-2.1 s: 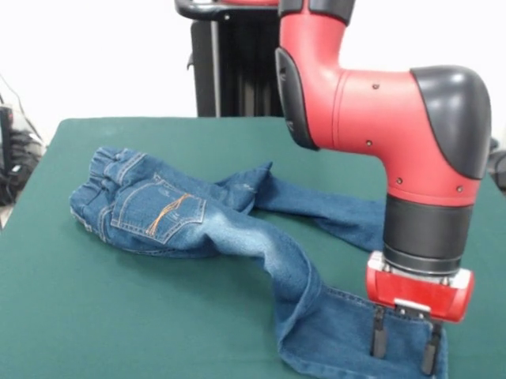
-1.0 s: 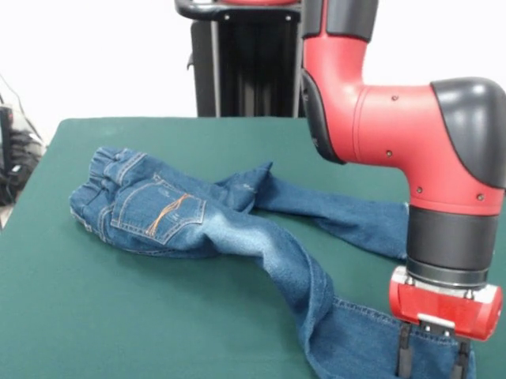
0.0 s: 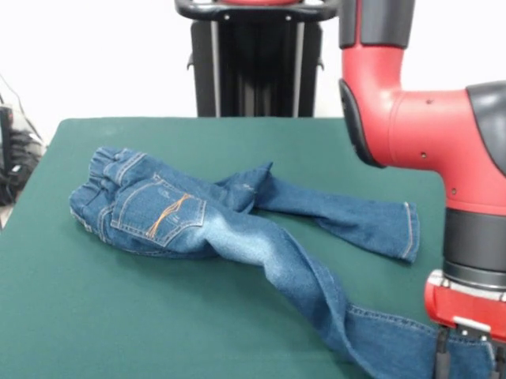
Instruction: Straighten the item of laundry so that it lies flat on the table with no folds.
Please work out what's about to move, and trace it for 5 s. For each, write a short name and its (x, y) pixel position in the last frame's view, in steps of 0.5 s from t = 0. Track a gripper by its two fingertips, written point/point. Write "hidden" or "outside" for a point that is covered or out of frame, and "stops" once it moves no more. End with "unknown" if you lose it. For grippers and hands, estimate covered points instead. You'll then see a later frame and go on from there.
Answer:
gripper: outside outside outside outside outside outside outside outside outside/(491, 332) (501, 329)/(465, 314) (496, 321)/(461, 308)

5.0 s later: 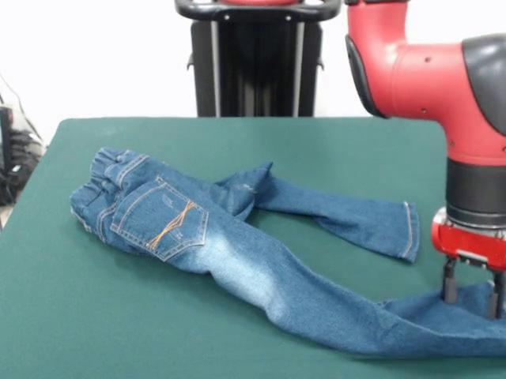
gripper: (496, 321)/(461, 308) (503, 304)/(468, 292) outside/(486, 241) outside/(479, 219) (412, 217)/(386, 204) (379, 216)/(354, 204) (402, 213)/(375, 202) (394, 212)/(368, 202) (380, 211)/(353, 202) (378, 212)/(352, 203) (348, 207)/(323, 198)

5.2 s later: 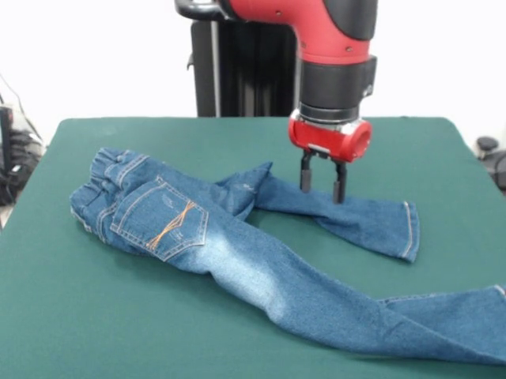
gripper: (336, 204)/(312, 195) (335, 201)/(311, 192) (339, 206)/(315, 197) (298, 219)/(277, 208) (281, 218)/(261, 207) (286, 208)/(266, 197) (299, 203)/(277, 193) (302, 233)/(278, 221) (276, 252)/(254, 239) (275, 251)/(253, 239) (271, 249)/(250, 237)

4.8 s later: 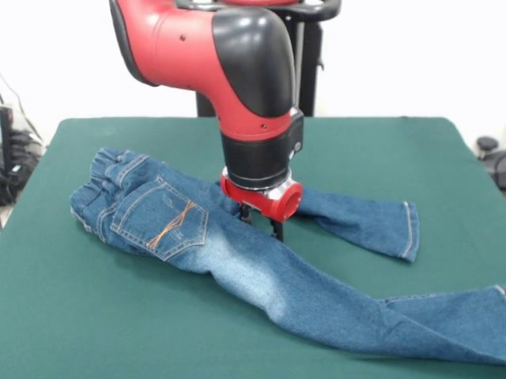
gripper: (274, 251)/(252, 239) (263, 242)/(241, 230) (245, 235)/(223, 222) (230, 242)/(208, 229) (227, 241)/(204, 228) (221, 235)/(198, 222) (204, 233)/(181, 219) (205, 233)/(182, 219) (206, 232)/(183, 218) (216, 210)/(193, 197) (226, 183)/(203, 171)

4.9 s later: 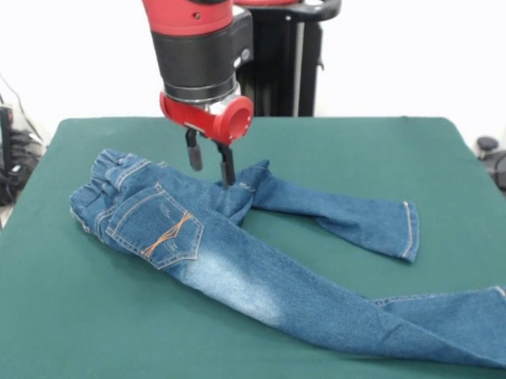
gripper: (225, 184)/(202, 173) (225, 189)/(202, 178) (223, 202)/(201, 191) (226, 209)/(204, 198) (231, 218)/(209, 207) (233, 219)/(211, 208) (236, 222)/(215, 211) (237, 236)/(216, 225) (236, 236)/(215, 225) (234, 238)/(213, 227) (233, 239)/(212, 227)

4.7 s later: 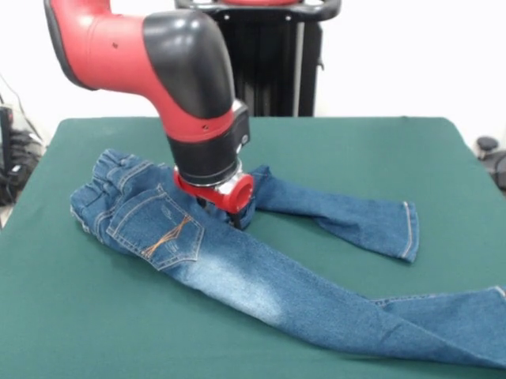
blue denim jeans: (271, 256) (271, 256) (270, 256) (269, 257) (256, 265) (237, 276) (232, 279) stops
gripper: (233, 238)/(212, 227) (233, 238)/(212, 228) (233, 238)/(211, 228) (231, 239)/(208, 229) (204, 253)/(179, 243) (167, 274)/(140, 263) (155, 276)/(128, 265) (153, 277)/(127, 266) (163, 257)/(140, 244) (179, 248)/(157, 236) (182, 249)/(161, 237)

